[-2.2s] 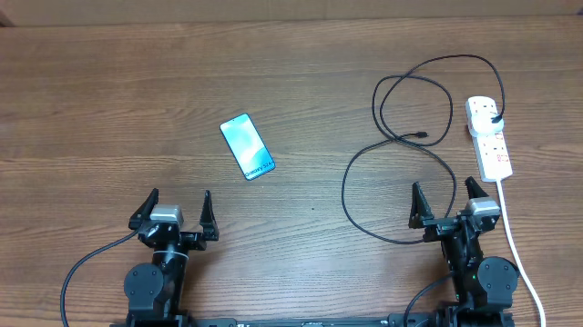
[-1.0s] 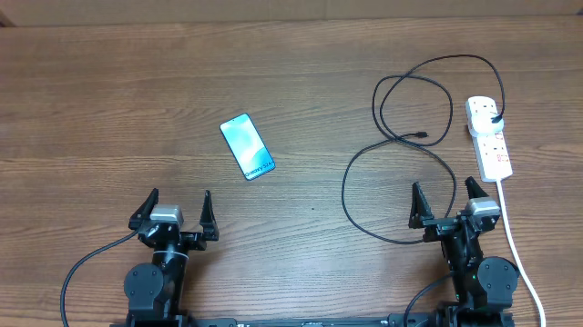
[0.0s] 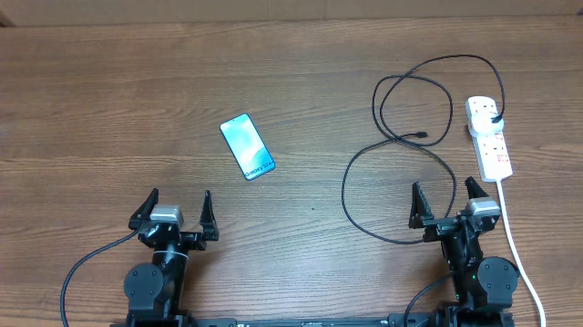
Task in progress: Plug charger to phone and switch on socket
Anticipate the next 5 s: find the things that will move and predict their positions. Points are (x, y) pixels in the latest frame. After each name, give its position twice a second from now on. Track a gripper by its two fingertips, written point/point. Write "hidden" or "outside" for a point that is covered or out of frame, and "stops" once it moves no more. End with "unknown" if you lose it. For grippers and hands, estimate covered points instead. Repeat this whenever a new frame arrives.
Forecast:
robot's left gripper: (158, 191)/(207, 193) (158, 191)/(207, 193) (158, 191)/(207, 193) (148, 187)/(200, 187) (123, 180)/(182, 177) (104, 141)/(167, 135) (164, 81)/(216, 87) (197, 110)/(236, 101) (189, 92)/(230, 63) (205, 103)/(242, 76) (214, 130)/(250, 106)

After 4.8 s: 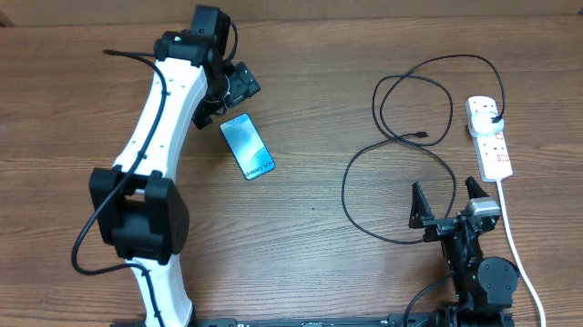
robot's left gripper: (211, 120)/(247, 95) (220, 139)/(254, 117) (227, 153)/(261, 133) (229, 150)/(264, 133) (232, 156)/(268, 140) (233, 157)/(266, 141) (233, 153)/(264, 138) (230, 151)/(266, 136) (233, 154)/(267, 139) (237, 154)/(267, 141) (238, 153)/(266, 141)

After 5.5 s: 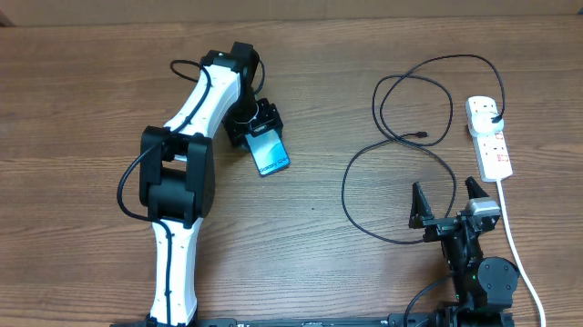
blue-screen smartphone: (263, 142) (287, 121) (297, 94) (299, 87) stops
robot's left gripper: (254, 148)/(281, 135) (282, 132)/(300, 112) (296, 98)/(300, 73) stops
robot's right gripper: (418, 184)/(467, 178) (418, 184)/(467, 178) (418, 184)/(467, 178) (418, 184)/(467, 178) (402, 190)/(438, 179) (421, 179)/(448, 176) (403, 114)/(439, 115) (312, 117)/(355, 107) (289, 113)/(333, 101) (287, 105)/(326, 91) (284, 98)/(319, 86)

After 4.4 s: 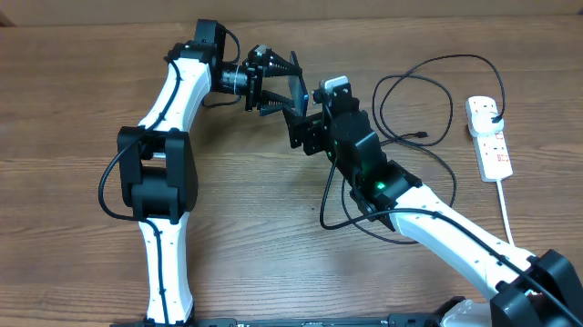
blue-screen smartphone: (299, 87) (298, 88) (298, 88) (298, 88) (297, 88) (296, 91) (301, 88) (333, 79) (343, 79) (334, 96) (354, 99)
robot's left gripper: (296, 99)/(300, 71) (296, 99)/(300, 71) (296, 99)/(300, 71) (296, 99)/(300, 71) (296, 99)/(300, 71) (294, 99)/(298, 71) (294, 98)/(300, 62) (279, 74)/(282, 43) (271, 81)/(276, 51) (218, 105)/(251, 84) (223, 79)/(254, 58)
robot's right gripper: (288, 108)/(328, 95) (285, 101)/(320, 89) (282, 100)/(313, 89) (287, 98)/(305, 91) (293, 98)/(302, 95) (301, 96)/(304, 95) (302, 95)/(302, 95) (342, 84)/(342, 84) (358, 85)/(358, 85) (352, 102)/(352, 102) (380, 124)/(380, 124)

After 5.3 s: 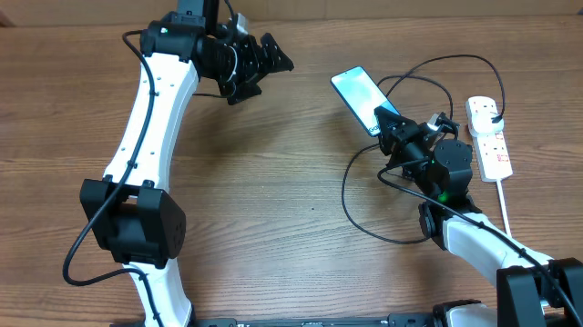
blue-screen smartphone: (366, 101) (368, 101) (349, 104) (329, 106) (313, 114) (305, 127) (304, 124) (301, 121) (291, 113) (270, 85) (290, 87)
robot's left gripper: (259, 88)/(289, 64) (215, 106)/(252, 91) (219, 127)/(241, 99) (278, 126)/(277, 91) (291, 124)/(288, 94) (301, 128)/(298, 98) (299, 121)/(298, 100) (307, 117)/(308, 112) (299, 116)/(299, 115) (267, 67)/(267, 66) (293, 85)/(293, 83)
robot's right gripper: (378, 111)/(378, 111) (379, 111)/(379, 111) (379, 111)/(379, 111) (348, 122)/(348, 122) (326, 122)/(326, 122) (318, 133)/(318, 133) (317, 129)/(317, 129) (314, 127)/(314, 127) (313, 117)/(317, 133) (349, 115)/(366, 141) (386, 103)/(401, 124)

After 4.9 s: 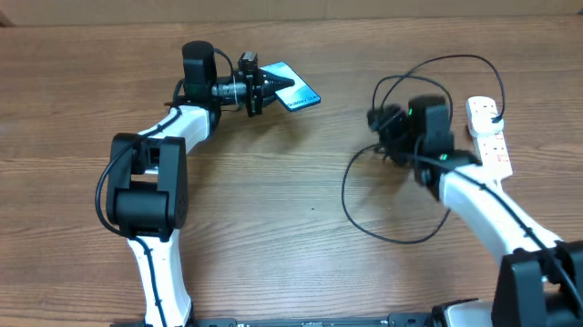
blue-screen smartphone: (290, 86) (291, 88) (291, 88) (291, 88) (291, 88) (291, 87) (290, 84) (281, 72) (281, 77) (281, 81) (277, 79)
black charger cable: (417, 142) (417, 142) (417, 142) (417, 142) (417, 141) (416, 141) (416, 139) (416, 153) (400, 149) (401, 151) (411, 163)
robot's left gripper: (293, 84)/(293, 83) (295, 86)/(295, 84) (295, 86)/(295, 84) (295, 85)/(295, 85) (295, 85)/(295, 85) (295, 85)/(295, 85) (295, 85)/(295, 84) (288, 69)/(288, 69) (289, 76)/(289, 75) (289, 79)/(289, 79) (273, 73)/(273, 73)
robot's right gripper: (372, 116)/(386, 135) (405, 115)/(416, 130) (406, 125)/(416, 139) (404, 128)/(409, 136) (401, 125)/(406, 133) (395, 127)/(397, 130) (389, 104)/(389, 104) (339, 151)/(339, 151) (299, 140)/(299, 140) (298, 146)/(298, 146) (357, 164)/(357, 164)

